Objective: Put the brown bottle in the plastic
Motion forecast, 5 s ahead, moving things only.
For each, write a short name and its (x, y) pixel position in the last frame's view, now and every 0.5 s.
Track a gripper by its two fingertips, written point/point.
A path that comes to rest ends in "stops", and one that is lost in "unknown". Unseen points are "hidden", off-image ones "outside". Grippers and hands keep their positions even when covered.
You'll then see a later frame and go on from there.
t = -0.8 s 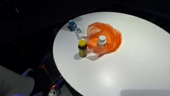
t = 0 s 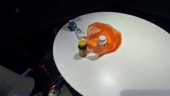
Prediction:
brown bottle with yellow cap: (83, 49) (83, 49) (83, 49) (83, 49) (83, 49) (83, 49) (83, 49) (83, 49) (83, 49) (82, 48) (82, 38)
black two-finger gripper: outside outside outside outside (64, 5)/(73, 15) (66, 9)/(76, 20) (74, 23)/(83, 34) (76, 33)/(86, 44) (78, 39)/(85, 47) (78, 41)/(83, 46) (78, 30)/(83, 35)

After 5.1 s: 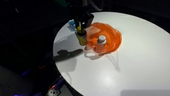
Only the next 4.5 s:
brown bottle with yellow cap: (82, 36) (85, 31) (88, 29) (94, 28) (101, 28) (107, 30) (108, 34) (107, 36) stops
black two-finger gripper: (78, 28)/(83, 34) (80, 22)/(86, 27) (83, 21)/(90, 26) (89, 21)/(96, 25) (97, 21)/(104, 25) (104, 23)/(110, 27) (105, 28)/(111, 32) (103, 28)/(112, 34) (99, 24)/(113, 33) (98, 21)/(111, 30)

